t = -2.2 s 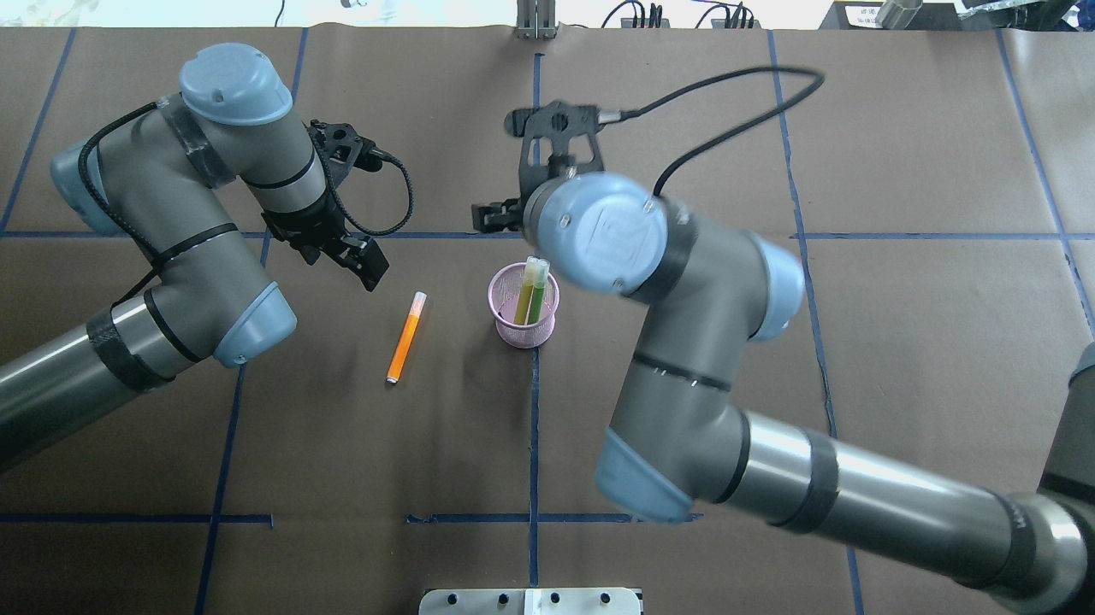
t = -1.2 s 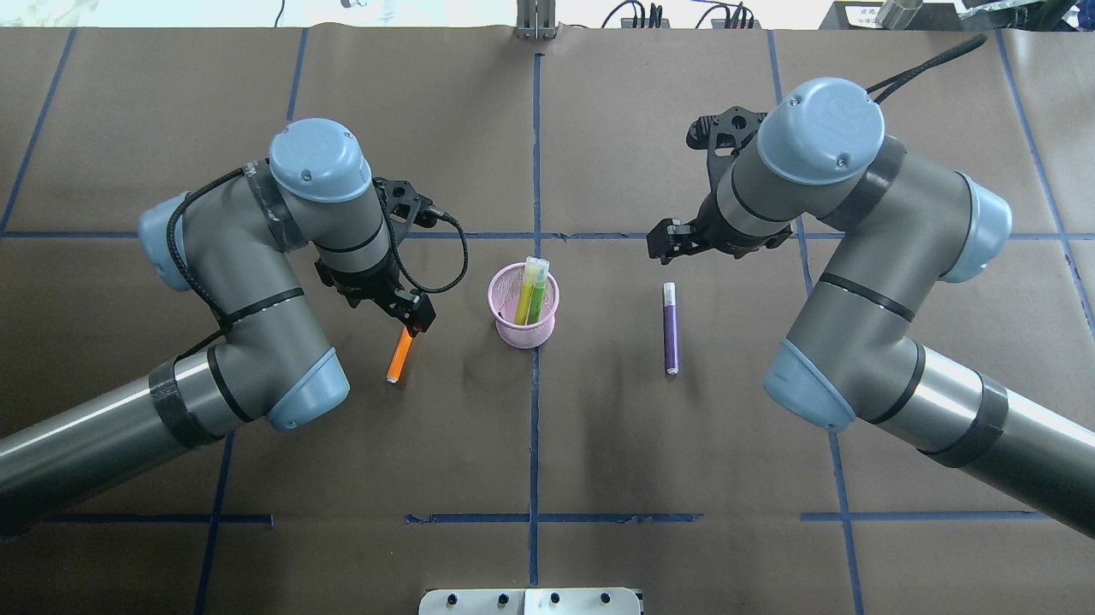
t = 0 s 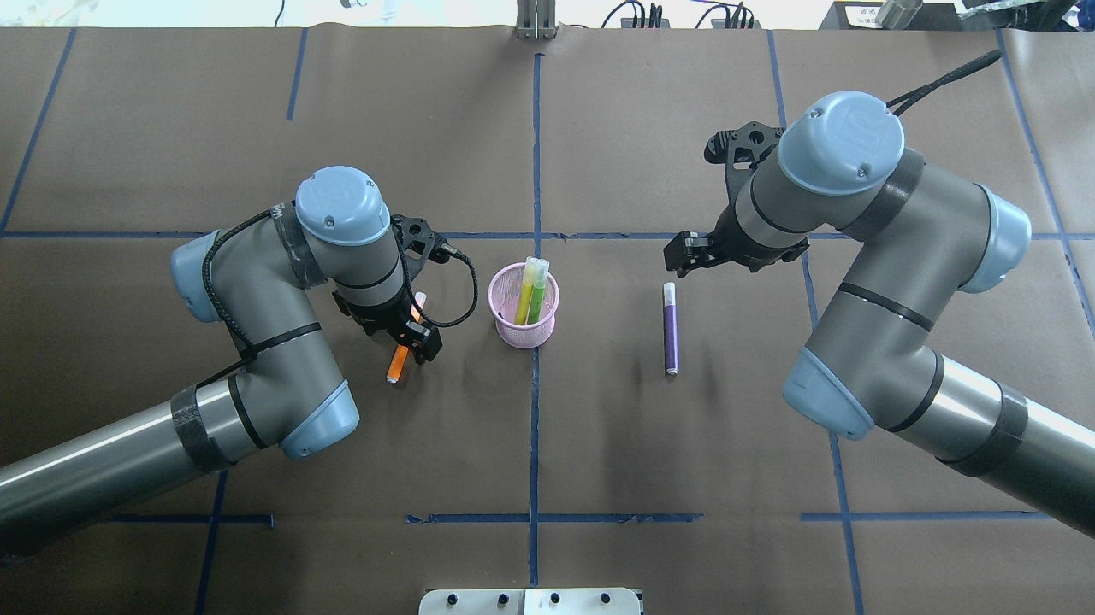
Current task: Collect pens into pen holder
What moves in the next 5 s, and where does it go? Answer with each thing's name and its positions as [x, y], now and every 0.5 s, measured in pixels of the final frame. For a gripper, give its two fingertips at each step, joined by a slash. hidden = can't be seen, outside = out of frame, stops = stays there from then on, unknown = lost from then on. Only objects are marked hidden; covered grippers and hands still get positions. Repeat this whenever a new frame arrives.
orange highlighter pen: [405, 337] [405, 337] [405, 337] [405, 337] [401, 331] [395, 306] [400, 276] [429, 252] [471, 224] [507, 200] [508, 200]
robot's left gripper: [374, 330]/[421, 357] [380, 331]/[415, 351] [383, 331]/[413, 348] [390, 336]/[408, 346] [395, 338]/[404, 343] [385, 307]/[395, 312] [402, 270]/[413, 275] [460, 233]/[471, 238] [494, 215]/[504, 218] [504, 207]/[513, 210] [506, 208]/[513, 211]
robot's right gripper: [680, 272]/[746, 267] [678, 269]/[744, 264] [678, 265]/[744, 261] [679, 261]/[745, 257] [679, 258]/[746, 254] [679, 257]/[746, 254] [669, 282]/[735, 277] [650, 318]/[715, 312] [631, 327]/[695, 322] [635, 334]/[698, 328] [639, 341]/[699, 337]

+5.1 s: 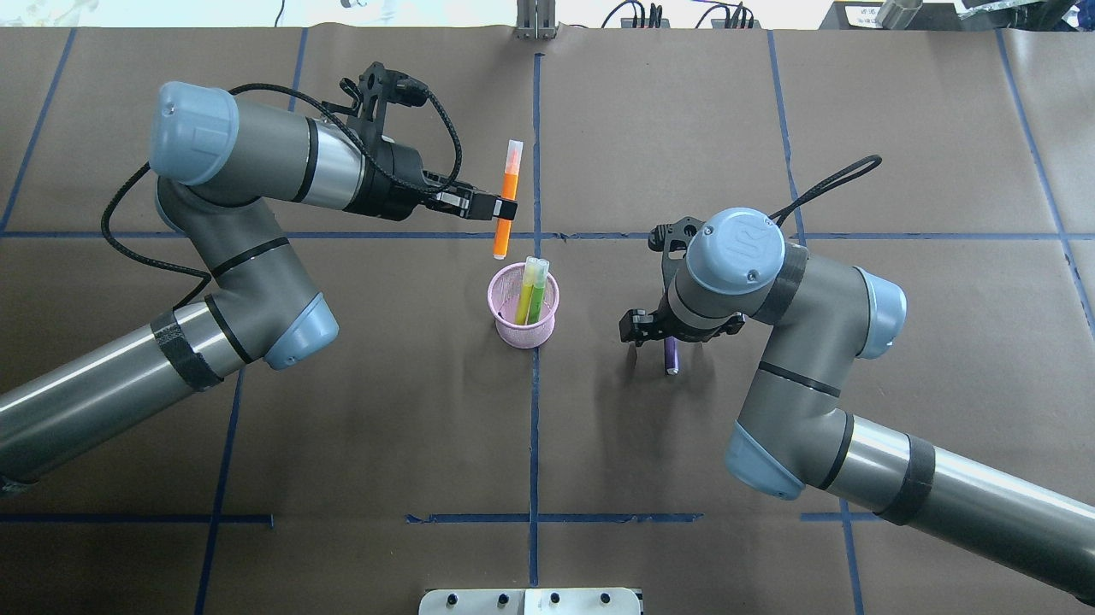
orange highlighter pen: [508, 200] [519, 214] [522, 244] [518, 265] [517, 278] [516, 291] stops
robot's left gripper: [508, 208]/[515, 211] [523, 236]/[530, 240] [520, 264]/[526, 268] [521, 267]/[527, 271] [522, 264]/[528, 268] [513, 252]/[534, 266] [494, 225]/[527, 243] [453, 176]/[500, 182] [419, 169]/[476, 168] [409, 174]/[467, 173] [406, 175]/[464, 174]

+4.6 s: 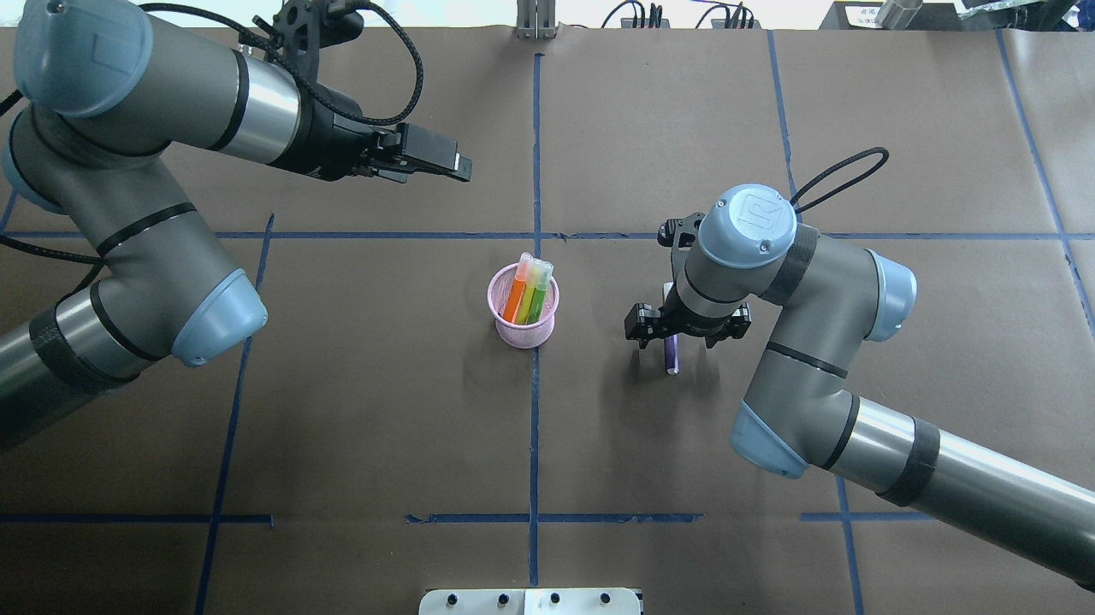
purple highlighter pen: [671, 328] [671, 328] [671, 328] [671, 328] [670, 328] [664, 315] [655, 293] [614, 231] [578, 192] [551, 180] [527, 195]
robot's left gripper: [408, 175]/[466, 173] [405, 175]/[463, 174] [405, 175]/[463, 174] [405, 175]/[463, 174] [404, 173]/[462, 171] [403, 171]/[461, 169] [402, 171]/[460, 169] [364, 193]/[421, 189] [271, 196]/[328, 187] [118, 189]/[180, 194] outside/[25, 181]
robot's right gripper: [643, 345]/[703, 345] [645, 348]/[703, 347] [653, 349]/[691, 349] [654, 348]/[684, 348] [659, 347]/[678, 347] [662, 345]/[674, 345] [644, 311]/[657, 312] [603, 250]/[616, 251] [569, 206]/[583, 206] [537, 203]/[551, 203] [510, 223]/[524, 223]

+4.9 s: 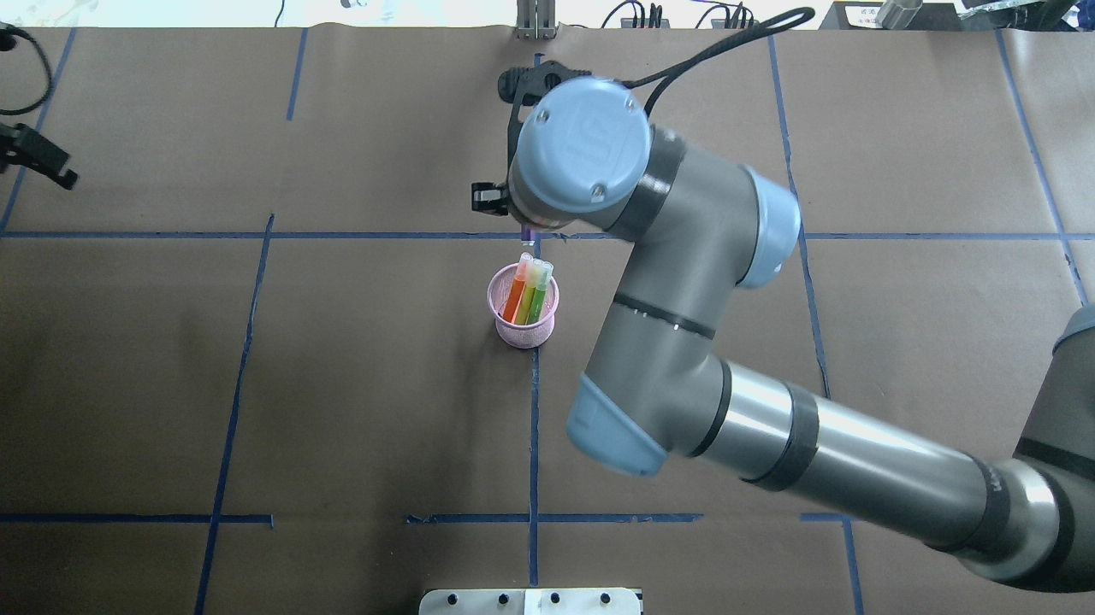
purple highlighter pen: [527, 191] [529, 219] [532, 247] [526, 256] [527, 258] hidden hidden [530, 302] stops
robot's left gripper: outside/[43, 182] outside outside outside outside outside outside outside outside outside outside
robot's right gripper: [513, 218]/[527, 218] [522, 267]/[535, 267] [523, 270]/[536, 270] [516, 277]/[529, 276] [508, 279]/[541, 277] [496, 255]/[567, 249] [645, 199]/[717, 187] [868, 187]/[934, 171] [1055, 192]/outside outside outside

